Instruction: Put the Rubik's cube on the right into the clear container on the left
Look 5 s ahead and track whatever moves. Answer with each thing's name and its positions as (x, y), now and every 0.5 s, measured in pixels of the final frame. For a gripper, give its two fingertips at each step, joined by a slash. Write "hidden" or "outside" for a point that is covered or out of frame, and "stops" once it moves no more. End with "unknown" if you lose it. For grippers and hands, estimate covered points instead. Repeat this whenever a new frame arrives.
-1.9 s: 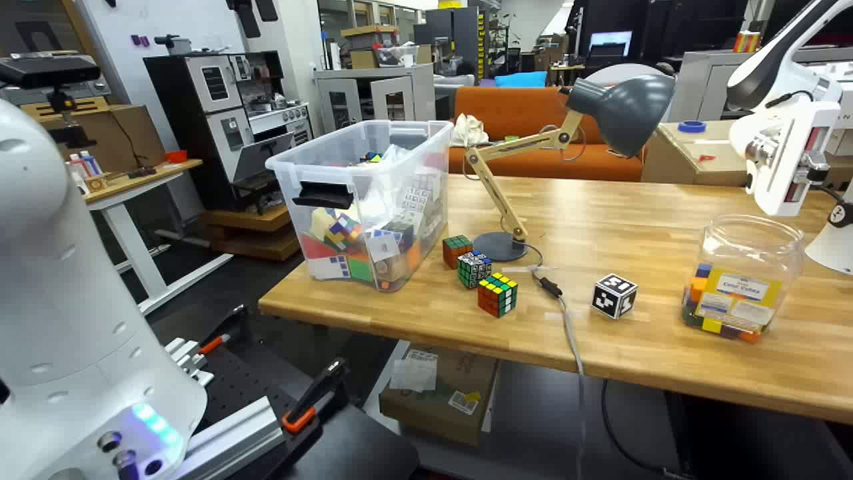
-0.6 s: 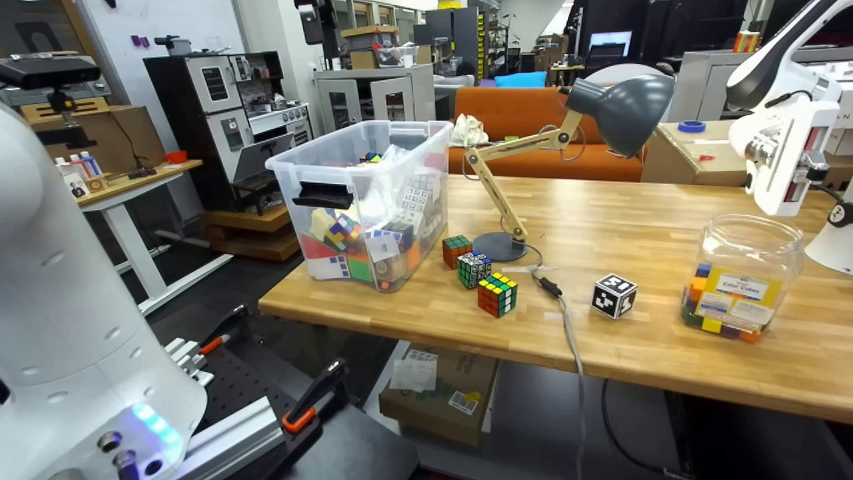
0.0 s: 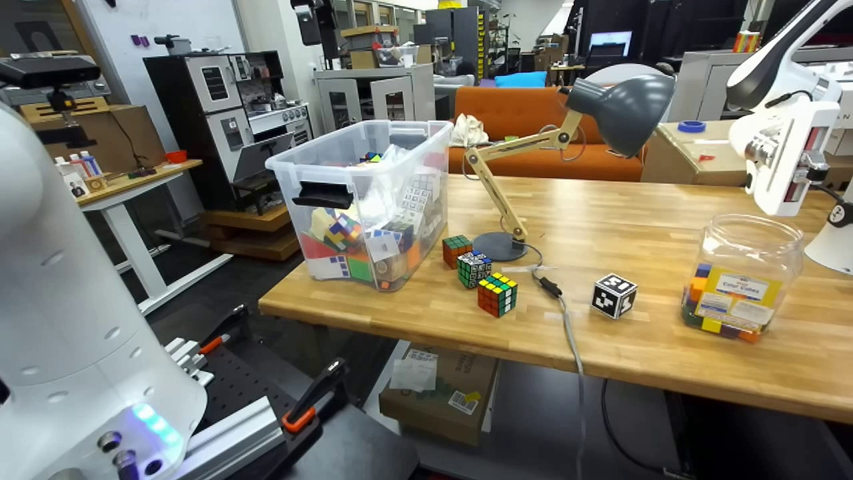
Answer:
gripper: (316, 43)/(333, 57) (358, 76)/(373, 79) (405, 106)/(425, 104) (405, 105)/(426, 103) (441, 139)/(467, 135) (445, 155)/(472, 152) (445, 156)/(473, 152) (453, 177)/(482, 169) (467, 213)/(497, 206) (468, 211)/(498, 205) (472, 252)/(499, 245)

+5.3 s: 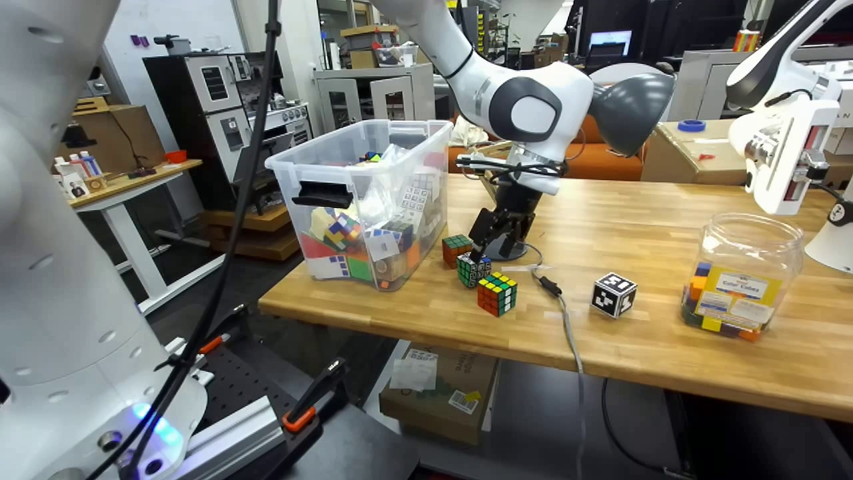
Rubik's cube with yellow, red and green faces: (497, 295) (497, 295) (500, 292) (507, 285) (513, 278) (526, 251) (503, 173) (448, 131) (412, 133) (383, 145) (359, 160)
gripper: (476, 263)/(502, 257) (483, 265)/(508, 260) (487, 278)/(514, 273) (487, 301)/(514, 296) (498, 299)/(519, 295) (521, 264)/(542, 260) (498, 183)/(520, 177) (441, 137)/(461, 129) (399, 136)/(412, 127) (367, 145)/(374, 137) (365, 167)/(368, 159)

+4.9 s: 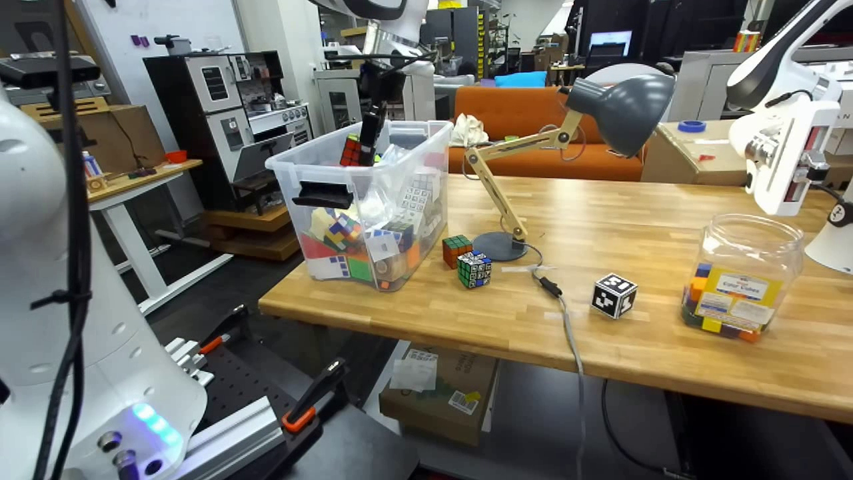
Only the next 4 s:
Rubik's cube with yellow, red and green faces: (357, 155) (369, 195) (375, 219) stops
gripper: (366, 162)/(369, 154) (364, 187)/(367, 179) (365, 185)/(368, 174) (373, 172)/(379, 159) (372, 173)/(378, 160) (384, 164)/(390, 150) (390, 160)/(401, 142) (392, 167)/(412, 146) (392, 192)/(424, 175)

